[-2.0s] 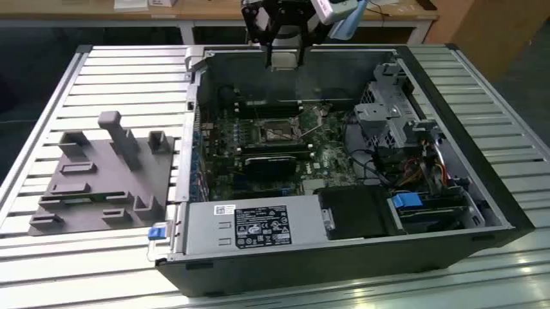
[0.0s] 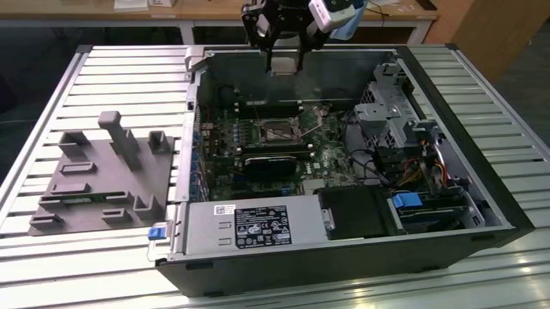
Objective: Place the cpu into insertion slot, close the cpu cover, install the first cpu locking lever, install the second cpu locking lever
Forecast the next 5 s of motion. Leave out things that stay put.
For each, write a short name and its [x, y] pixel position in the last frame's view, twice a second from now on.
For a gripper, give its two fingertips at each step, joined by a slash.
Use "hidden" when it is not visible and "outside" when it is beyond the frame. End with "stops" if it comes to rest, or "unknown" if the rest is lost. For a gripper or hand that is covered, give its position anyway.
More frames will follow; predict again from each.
silver CPU chip: [284, 65] [283, 69] [283, 73] [283, 77] [283, 79] [283, 81] [283, 83] stops
gripper: [297, 67]/[271, 67] [297, 71]/[271, 71] [296, 75]/[271, 75] [296, 79]/[271, 79] [296, 81]/[271, 81] [297, 84]/[272, 82] [297, 86]/[273, 83] [298, 87]/[274, 83] stops

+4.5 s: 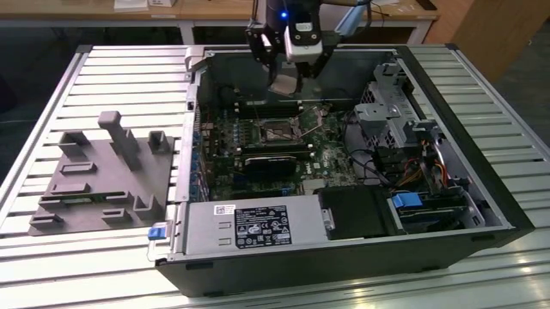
gripper: [299, 89]/[276, 82] [299, 91]/[277, 82] [299, 92]/[278, 83] [299, 94]/[279, 83] [299, 95]/[281, 83] [299, 97]/[282, 84] [298, 99]/[283, 85] [298, 100]/[285, 86] [297, 102]/[286, 87] stops

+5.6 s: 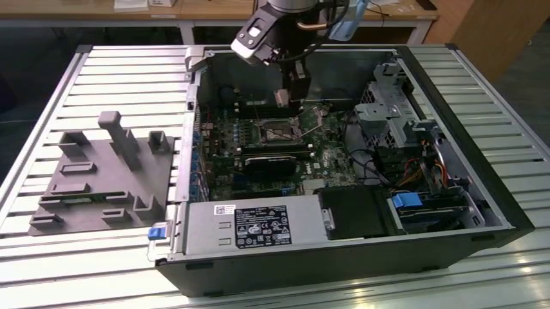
silver CPU chip: [286, 98] [286, 100] [286, 103] [285, 106] [285, 108] [285, 110] [285, 112] [285, 115] [284, 116] stops
gripper: [295, 108]/[290, 91] [294, 110]/[290, 94] [293, 114]/[290, 97] [292, 116]/[289, 100] [292, 119]/[289, 103] [291, 123]/[289, 106] [291, 125]/[288, 109] [290, 127]/[287, 111] [290, 128]/[287, 112] stops

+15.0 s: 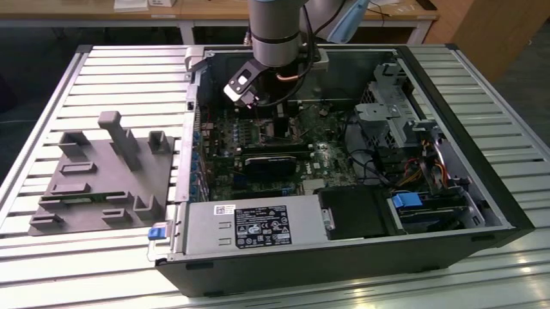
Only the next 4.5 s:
gripper: [281, 138]/[279, 120] [280, 135]/[279, 124] [280, 132]/[279, 128] [280, 130]/[280, 130] [280, 129]/[280, 129] [280, 127]/[280, 127] [280, 123]/[280, 122] [281, 118]/[281, 118] stops

